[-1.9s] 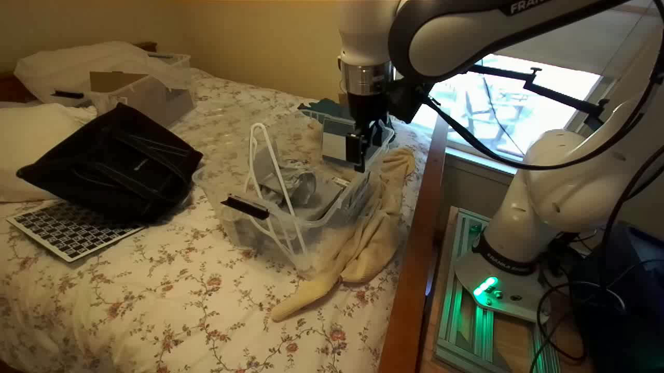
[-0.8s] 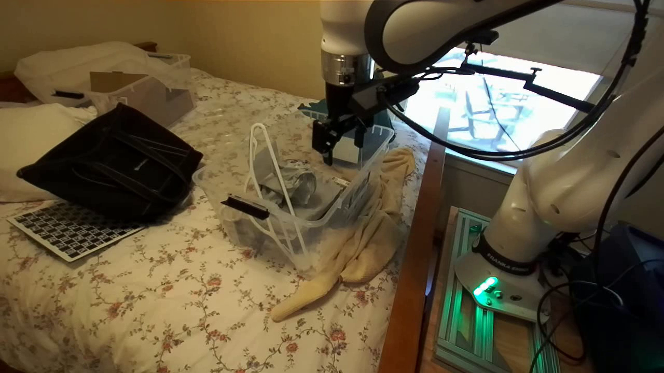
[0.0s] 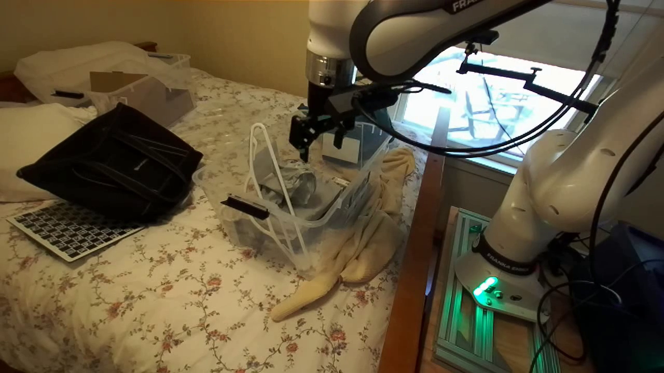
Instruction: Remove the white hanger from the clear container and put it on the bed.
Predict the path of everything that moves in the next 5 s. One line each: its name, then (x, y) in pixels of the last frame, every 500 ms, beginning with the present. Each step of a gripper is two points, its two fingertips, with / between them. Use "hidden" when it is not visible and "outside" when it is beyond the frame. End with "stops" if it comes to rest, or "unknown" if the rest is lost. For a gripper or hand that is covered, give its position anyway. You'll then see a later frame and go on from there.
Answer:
gripper: (336, 146)/(306, 158) (309, 154)/(278, 164) (299, 155)/(267, 164) (284, 159)/(262, 165) (284, 157)/(254, 164) (289, 156)/(259, 164) (286, 157)/(264, 163) (280, 159)/(274, 161) (282, 160)/(281, 160) (285, 155)/(283, 155) (296, 146)/(295, 146)

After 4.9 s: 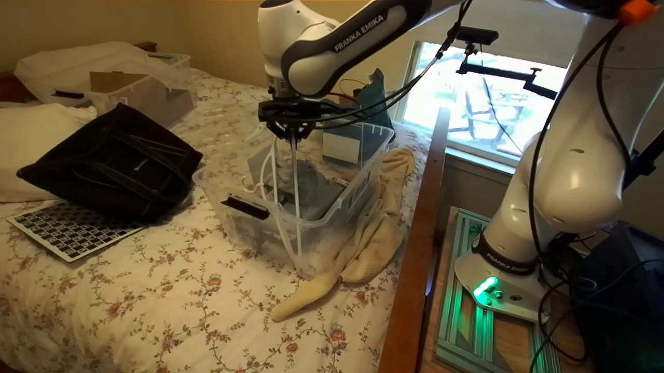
white plastic hanger: (282, 193) (283, 183) (283, 174) (290, 169) (283, 158) (275, 146) (268, 138) (262, 139) (253, 141) (245, 142) (240, 136)
gripper: (295, 147)/(293, 147) (304, 141)/(302, 140) (310, 135)/(308, 134) (312, 128)/(311, 127) (313, 122)/(311, 121) (309, 109)/(308, 108) (304, 94)/(303, 93) (299, 94)/(298, 93) (289, 94)/(288, 92) (275, 89)/(274, 87) (276, 89)/(274, 88)

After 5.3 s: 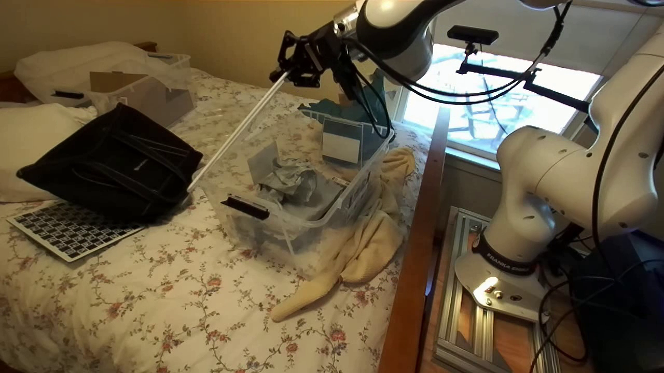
white plastic hanger: (238, 131) (230, 121) (226, 117) (228, 119) (229, 121) (228, 128) (223, 140) (219, 148) (216, 153) stops
gripper: (271, 78)/(270, 76) (261, 65)/(260, 63) (253, 66)/(252, 65) (250, 69)/(248, 68) (253, 68)/(252, 67) (250, 74)/(249, 73) (245, 83)/(236, 77) (248, 90)/(223, 74) (258, 94)/(229, 77) (269, 98)/(239, 85) (275, 106)/(245, 100)

